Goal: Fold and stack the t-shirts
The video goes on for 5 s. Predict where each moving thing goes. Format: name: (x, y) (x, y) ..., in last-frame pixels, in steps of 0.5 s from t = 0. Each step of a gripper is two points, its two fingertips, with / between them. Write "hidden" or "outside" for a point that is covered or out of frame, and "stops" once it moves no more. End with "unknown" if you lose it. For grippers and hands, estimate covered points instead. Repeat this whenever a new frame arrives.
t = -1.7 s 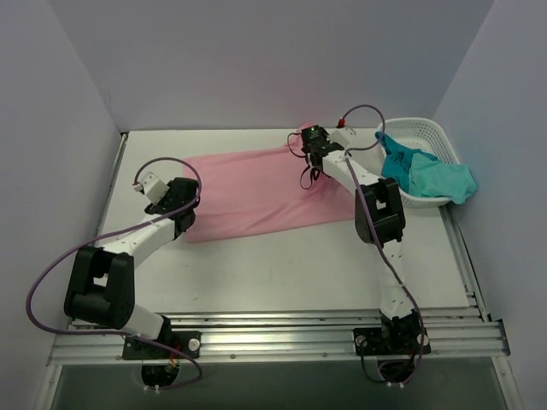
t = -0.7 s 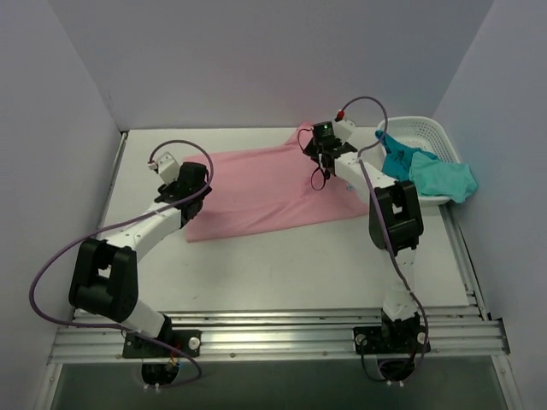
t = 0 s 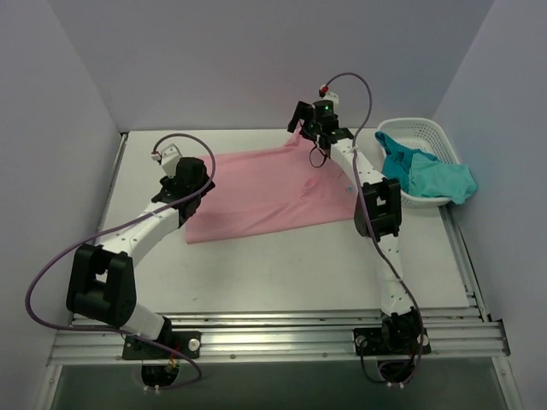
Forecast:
robot's left gripper: (188, 191)/(205, 179) (191, 192)/(208, 181) (191, 195)/(209, 184) (193, 198)/(210, 187) (194, 200)/(212, 189) (195, 202)/(213, 192) (165, 171)/(178, 156) (187, 160)/(196, 147) (193, 158)/(194, 156) stops
robot's right gripper: (289, 125)/(309, 132) (277, 138)/(295, 144) (275, 128)/(292, 134) (279, 138)/(297, 145) (279, 137)/(294, 143) (286, 142)/(286, 142) (288, 145)/(288, 145) (289, 146)/(289, 146) (290, 147)/(290, 147) (294, 147)/(294, 147) (299, 145)/(299, 145)

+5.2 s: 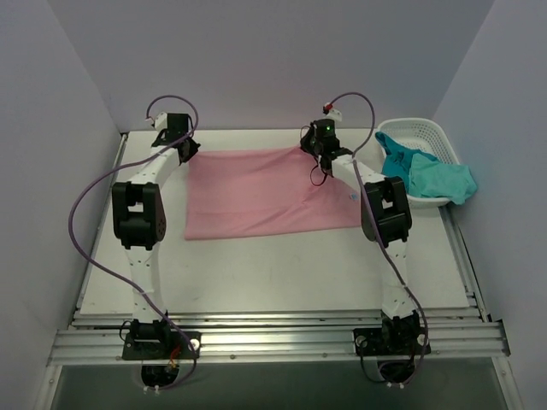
pink t-shirt: (271, 190) (272, 200) (271, 204) (271, 208) stops
robot's left gripper: (192, 151)/(192, 151) (188, 167)/(188, 167) (189, 188)/(189, 188) (182, 208)/(200, 195) (176, 208)/(197, 191) (174, 207)/(195, 192) (174, 210)/(195, 194) stops
robot's right gripper: (302, 140)/(302, 140) (302, 155)/(302, 155) (311, 187)/(311, 187) (300, 201)/(324, 211) (292, 169)/(317, 180) (309, 159)/(332, 171) (305, 175)/(327, 185) (305, 176)/(322, 185) (308, 181)/(316, 185) (312, 182)/(312, 182) (314, 177)/(315, 178)

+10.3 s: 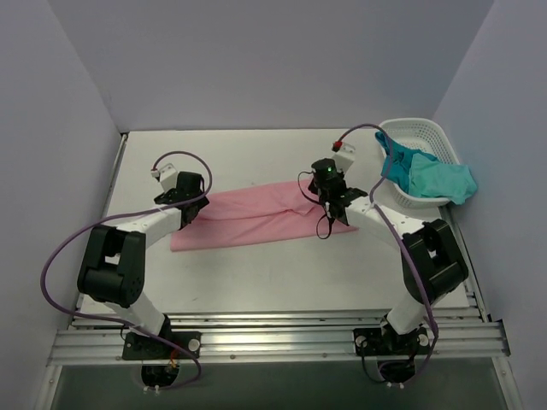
pink t-shirt: (267, 214) (267, 214) (267, 214) (268, 214) (270, 214) (272, 215) (272, 216) (258, 209) (240, 200) (232, 194) (234, 193)
robot's left gripper: (178, 214)/(198, 200) (179, 214)/(199, 201) (179, 214)/(199, 201) (178, 214)/(199, 201) (177, 214)/(197, 201) (223, 168)/(247, 161) (232, 182)/(257, 179) (221, 186)/(246, 182) (216, 192)/(242, 187) (210, 196)/(236, 190) (198, 193)/(224, 186)
robot's right gripper: (317, 179)/(317, 179) (319, 204)/(319, 204) (330, 221)/(330, 221) (342, 227)/(342, 227) (333, 214)/(354, 232) (340, 197)/(357, 211) (332, 219)/(332, 219) (333, 204)/(333, 204) (294, 167)/(294, 167) (258, 129)/(273, 139) (260, 128)/(281, 139)

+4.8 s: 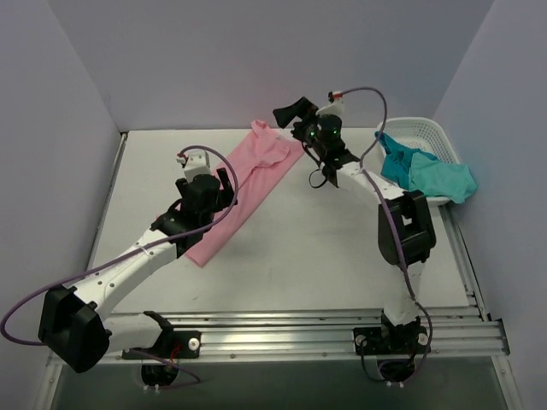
pink t-shirt: (234, 193) (234, 193) (234, 193) (234, 193) (247, 198) (272, 207) stops
robot's left gripper: (205, 193)/(231, 187) (189, 196)/(216, 187) (178, 203)/(204, 193) (173, 204)/(199, 193) (172, 208)/(198, 196) (201, 243)/(226, 236) (228, 265)/(252, 261) (236, 264)/(259, 259) (227, 252)/(251, 245) (212, 251)/(235, 243) (207, 255)/(231, 247)
robot's right gripper: (275, 113)/(293, 123) (237, 203)/(261, 209) (212, 239)/(238, 243) (206, 240)/(218, 242) (232, 247)/(232, 247) (298, 244)/(298, 244) (292, 248)/(318, 256) (297, 251)/(323, 259) (257, 240)/(281, 244) (249, 249)/(269, 251) (257, 249)/(257, 249)

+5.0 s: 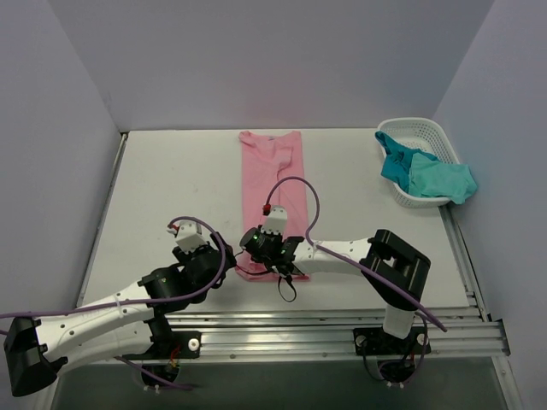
pink t-shirt: (274, 208) (275, 208) (280, 211) (288, 214) (291, 215) (293, 215) (299, 214) (303, 214) (291, 218) stops
robot's left gripper: (207, 255)/(231, 247) (208, 257)/(233, 249) (213, 257)/(238, 250) (218, 256)/(243, 250) (233, 257)/(257, 251) (282, 264)/(304, 260) (306, 268)/(324, 265) (330, 270)/(330, 270) (277, 272)/(285, 272) (245, 275)/(271, 272) (258, 292)/(282, 289)
robot's right gripper: (257, 249)/(257, 249) (278, 248)/(278, 248) (292, 254)/(292, 254) (316, 256)/(316, 256) (331, 239)/(354, 260) (338, 231)/(361, 253) (345, 235)/(367, 256) (346, 235)/(367, 254) (321, 235)/(347, 250) (303, 259)/(330, 267) (315, 268)/(342, 278)

